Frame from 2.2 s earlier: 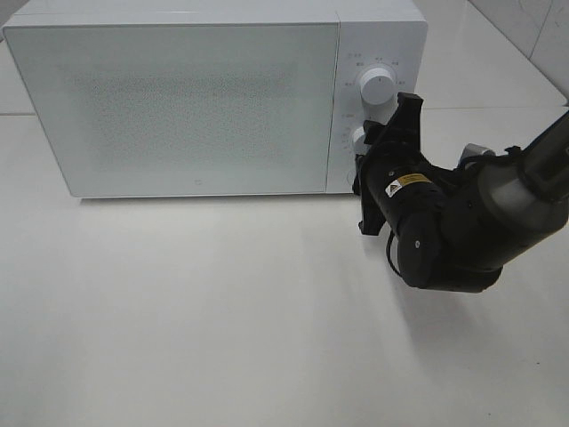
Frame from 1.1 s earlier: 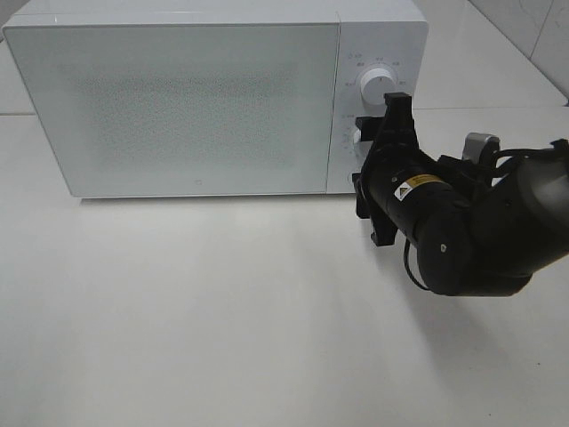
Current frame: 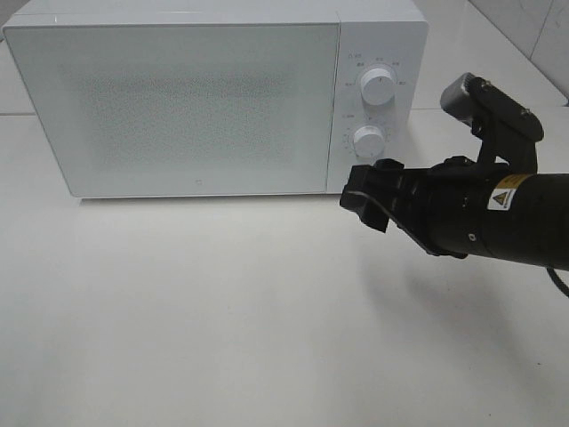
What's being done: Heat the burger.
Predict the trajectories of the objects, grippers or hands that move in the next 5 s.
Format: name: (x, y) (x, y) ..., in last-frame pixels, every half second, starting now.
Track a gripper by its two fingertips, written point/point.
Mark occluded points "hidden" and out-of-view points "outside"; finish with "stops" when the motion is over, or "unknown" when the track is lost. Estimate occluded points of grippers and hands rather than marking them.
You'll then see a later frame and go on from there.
black robot gripper: (377, 165)/(345, 199) (420, 189)/(388, 232) outside outside outside outside outside outside outside (528, 100)/(520, 114) (463, 125)/(450, 154)

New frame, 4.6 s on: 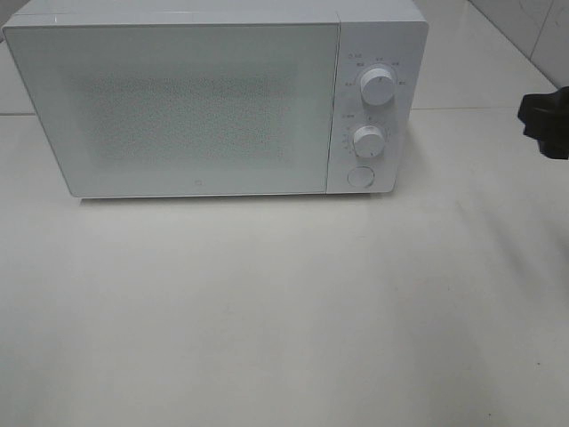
black robot gripper: (528, 100)/(520, 114) (446, 131)/(432, 164) (382, 167)/(365, 212) (390, 167)/(384, 194) (395, 170)/(398, 183) (387, 185)/(389, 194) (370, 183)/(371, 192) (370, 173)/(371, 181) (354, 173)/(355, 181) stops

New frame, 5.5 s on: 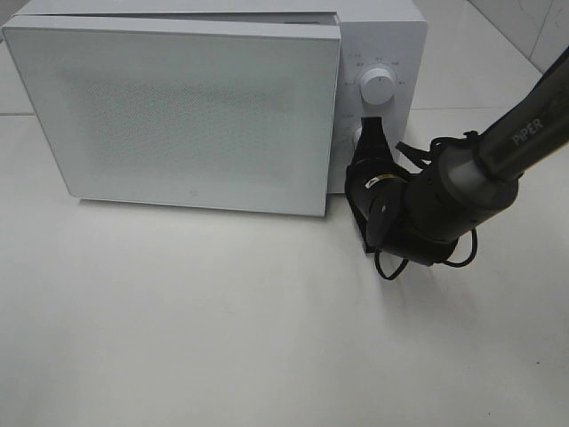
white microwave door: (181, 116) (148, 173) (85, 208) (58, 222) stops
black robot gripper: (357, 172)/(357, 179) (357, 172)/(357, 179) (357, 172)/(357, 179) (355, 173)/(356, 181) (352, 185)/(354, 193) (342, 194)/(343, 203) (340, 194)/(335, 206) (391, 231)/(384, 239) (380, 209)/(375, 225) (343, 180)/(345, 209) (269, 141)/(282, 191)

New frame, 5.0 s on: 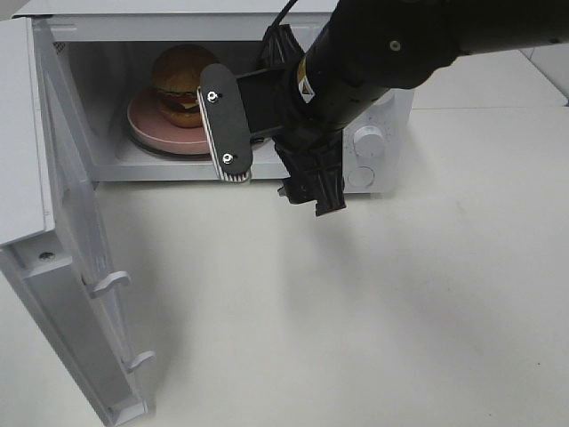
pink plate: (197, 115) (197, 115) (197, 115) (197, 115) (197, 115) (202, 117) (212, 119) (215, 121) (212, 125) (210, 135) (220, 145)
burger: (191, 86) (191, 86) (191, 86) (191, 86) (191, 86) (198, 87) (210, 88) (213, 89) (210, 90) (204, 99) (213, 107)
black robot gripper: (269, 141)/(282, 191) (244, 129)/(256, 184) (221, 123)/(229, 178) (216, 117)/(223, 172) (217, 126)/(223, 178) (221, 141)/(225, 168) (225, 146)/(227, 161) (232, 147)/(235, 162) (240, 151)/(244, 165) (251, 160)/(255, 175) (270, 170)/(275, 185)

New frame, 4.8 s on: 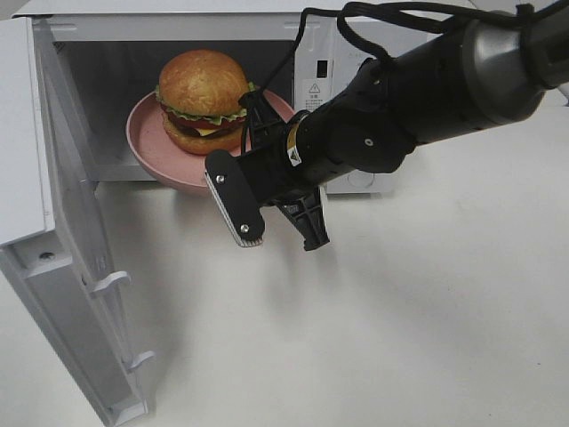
pink plate: (212, 140) (233, 154) (275, 176) (322, 178) (412, 173) (506, 173) (560, 189) (567, 177) (567, 196) hidden hidden
burger: (205, 102) (225, 114) (264, 132) (313, 130) (408, 122) (506, 123) (560, 146) hidden hidden hidden hidden
black robot gripper: (258, 165)/(262, 180) (288, 178)/(293, 193) (341, 201)/(346, 216) (401, 208)/(407, 224) (496, 206)/(502, 222) (565, 208)/(567, 224) outside outside outside (567, 279)/(567, 293) (567, 297)/(567, 312)

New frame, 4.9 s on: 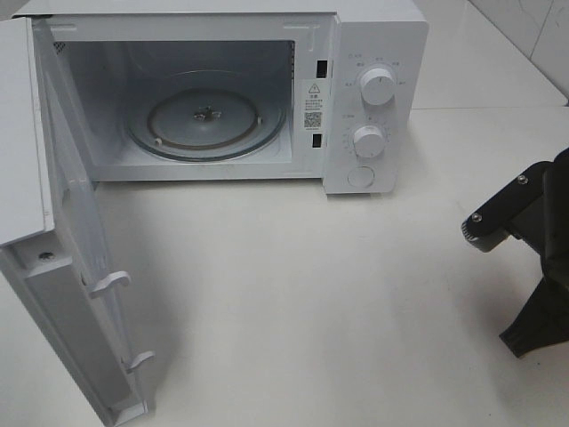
black robot gripper: (567, 294)/(567, 309) (567, 310)/(567, 325) (564, 335)/(558, 348) (563, 345)/(549, 361) (565, 318)/(535, 339) (567, 301)/(544, 323) outside outside outside outside outside

